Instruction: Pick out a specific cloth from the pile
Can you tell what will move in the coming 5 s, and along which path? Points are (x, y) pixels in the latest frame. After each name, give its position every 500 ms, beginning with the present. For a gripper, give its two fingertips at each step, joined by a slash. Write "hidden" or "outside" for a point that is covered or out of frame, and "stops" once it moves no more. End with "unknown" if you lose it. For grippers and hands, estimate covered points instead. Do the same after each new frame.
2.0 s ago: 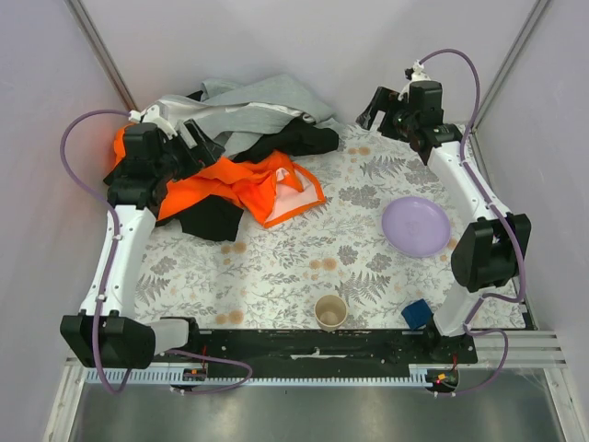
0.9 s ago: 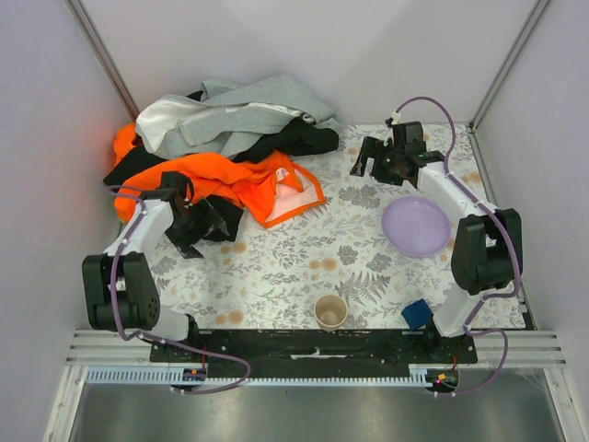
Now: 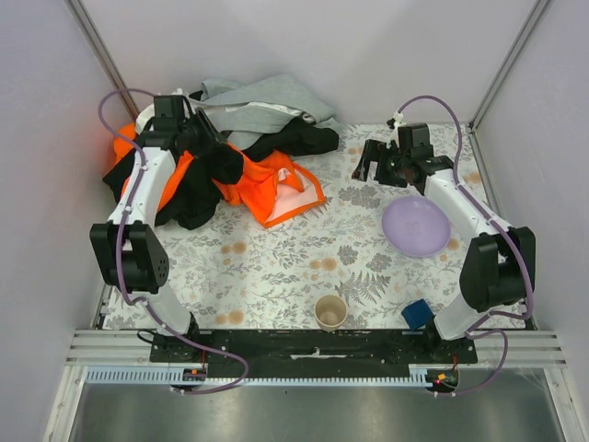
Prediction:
orange cloth: (226, 180) (226, 185) (226, 188) (226, 187) (230, 185) (232, 186) (234, 175) (233, 158) (231, 148) (230, 143) (232, 140)
black cloth: (214, 167) (221, 179) (221, 180) (218, 180) (216, 180) (217, 178) (212, 172) (204, 165) stops
grey cloth: (234, 115) (234, 115) (233, 116) (233, 116) (233, 116) (233, 116) (236, 112) (242, 105) stops
robot's left gripper: (217, 148)/(227, 141) (163, 150)/(179, 135) (189, 178)/(212, 160) (189, 219)/(214, 201) (198, 199)/(225, 187) (217, 203)/(228, 200) (228, 169)/(229, 169) (227, 121)/(228, 121) (220, 102)/(221, 101) stops
robot's right gripper: (353, 176)/(379, 180) (306, 172)/(332, 169) (291, 179)/(317, 175) (290, 182)/(316, 178) (290, 183)/(316, 179) (297, 187)/(324, 182) (297, 188)/(323, 183) (271, 187)/(296, 181) (216, 216)/(237, 215) (205, 227)/(217, 232) (214, 219)/(225, 227)

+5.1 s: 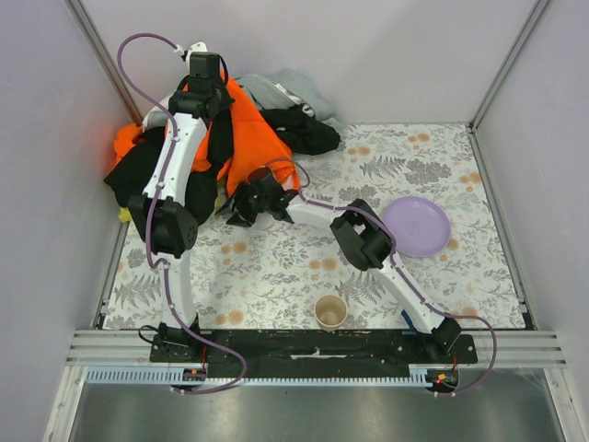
yellow-green cloth: (177, 193) (177, 193) (177, 193) (178, 194) (198, 197) (212, 203) (227, 188) (258, 172) (279, 203) (282, 219) (278, 231)
orange cloth: (232, 140) (231, 139) (231, 139) (231, 140) (229, 149) (229, 156) (230, 162) (225, 169) (226, 175) stops
black cloth: (204, 161) (204, 161) (204, 161) (205, 161) (223, 164) (228, 168) (218, 173) (220, 182) (227, 190) (229, 192) (231, 192)
grey cloth: (245, 103) (245, 103) (245, 103) (245, 103) (247, 104) (248, 106) (244, 111) (242, 115) stops
robot's left gripper: (223, 98)/(224, 98) (224, 100)/(224, 100) (224, 101)/(225, 100) (224, 106)/(225, 106) (222, 113)/(223, 112) (212, 145)/(213, 144) (185, 163)/(197, 155) (173, 187)/(192, 172) (177, 201)/(201, 183) (185, 203)/(209, 186) (194, 204)/(218, 188)
robot's right gripper: (217, 213)/(227, 222) (212, 198)/(220, 208) (206, 194)/(212, 205) (207, 200)/(207, 200) (240, 181)/(240, 181) (245, 160)/(245, 160) (250, 123)/(250, 123) (272, 98)/(272, 98) (301, 152)/(324, 158) (308, 187)/(333, 189) (284, 223)/(309, 223)

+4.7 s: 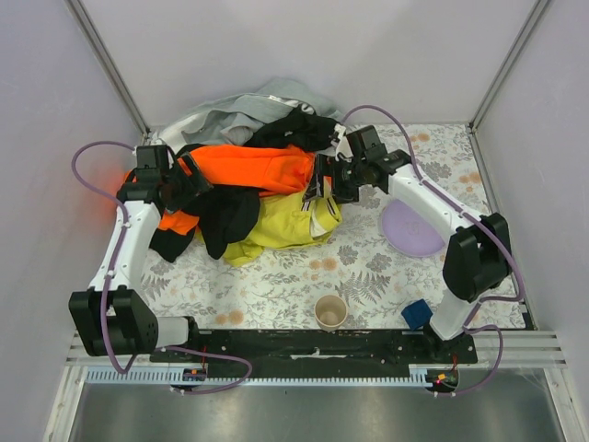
yellow-green cloth: (281, 224) (276, 237) (274, 236) (287, 166) (309, 115) (342, 106) (355, 123) (344, 167) (345, 197) (345, 205) (334, 211)
orange cloth: (228, 177) (227, 178) (227, 178) (232, 177) (235, 182) (236, 184) (235, 185) (235, 188) (235, 189) (229, 194) (219, 198)
black cloth: (230, 192) (232, 192) (233, 192) (224, 190) (227, 192) (229, 193) (233, 195) (242, 195) (248, 195) (250, 191) (246, 188)
robot's left gripper: (190, 203)/(213, 186) (197, 203)/(220, 188) (201, 203)/(223, 189) (204, 195)/(226, 181) (207, 201)/(229, 186) (206, 204)/(228, 190) (206, 181)/(230, 168) (238, 165)/(262, 156) (272, 159)/(296, 157) (257, 184)/(282, 184) (216, 198)/(239, 191)
robot's right gripper: (303, 200)/(327, 203) (270, 244)/(295, 237) (281, 238)/(282, 237) (287, 135)/(288, 135) (338, 64)/(340, 63) (402, 22)/(406, 21) (410, 84)/(413, 84) (348, 167)/(378, 166) (375, 158)/(409, 162) (383, 170)/(417, 174) (336, 187)/(365, 180)

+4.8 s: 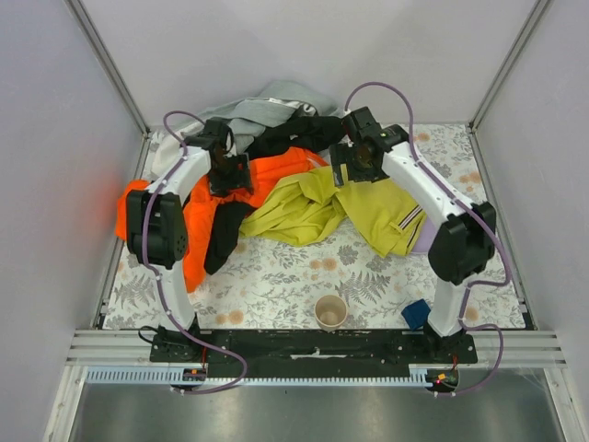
yellow-green cloth: (337, 208) (328, 216) (321, 221) (317, 213) (318, 175) (335, 116) (378, 98) (432, 130) (438, 154) (424, 171) (417, 171)
orange cloth: (219, 199) (220, 195) (221, 193) (220, 194) (219, 196) (218, 197) (222, 196) (232, 196) (237, 196) stops
purple plate: (414, 226) (409, 226) (404, 225) (395, 221) (380, 209) (374, 203) stops
robot's left gripper: (229, 198)/(253, 193) (216, 200)/(238, 193) (218, 200)/(240, 193) (219, 199)/(241, 193) (219, 197)/(242, 190) (221, 194)/(244, 186) (217, 196)/(240, 189) (214, 202)/(238, 194) stops
robot's right gripper: (340, 184)/(372, 180) (320, 199)/(346, 191) (315, 224)/(339, 212) (325, 215)/(325, 215) (334, 136)/(334, 136) (369, 74)/(369, 74) outside outside (539, 15)/(539, 15) (471, 79)/(502, 92) (444, 111)/(476, 124)

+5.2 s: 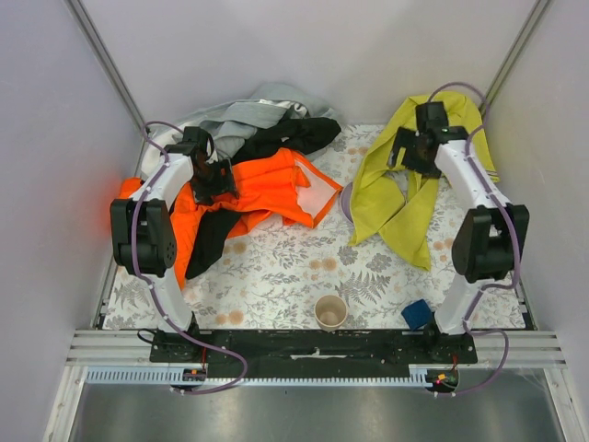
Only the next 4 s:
yellow-green cloth: (417, 171) (419, 168) (417, 168) (417, 168) (417, 168) (427, 160) (445, 146) (446, 158) (444, 170)
robot's right gripper: (394, 166)/(423, 175) (388, 205)/(409, 210) (393, 206)/(400, 208) (396, 195)/(408, 199) (392, 203)/(400, 205) (398, 202)/(398, 202) (469, 135)/(469, 135) (484, 179)/(484, 179) (468, 155)/(498, 171)

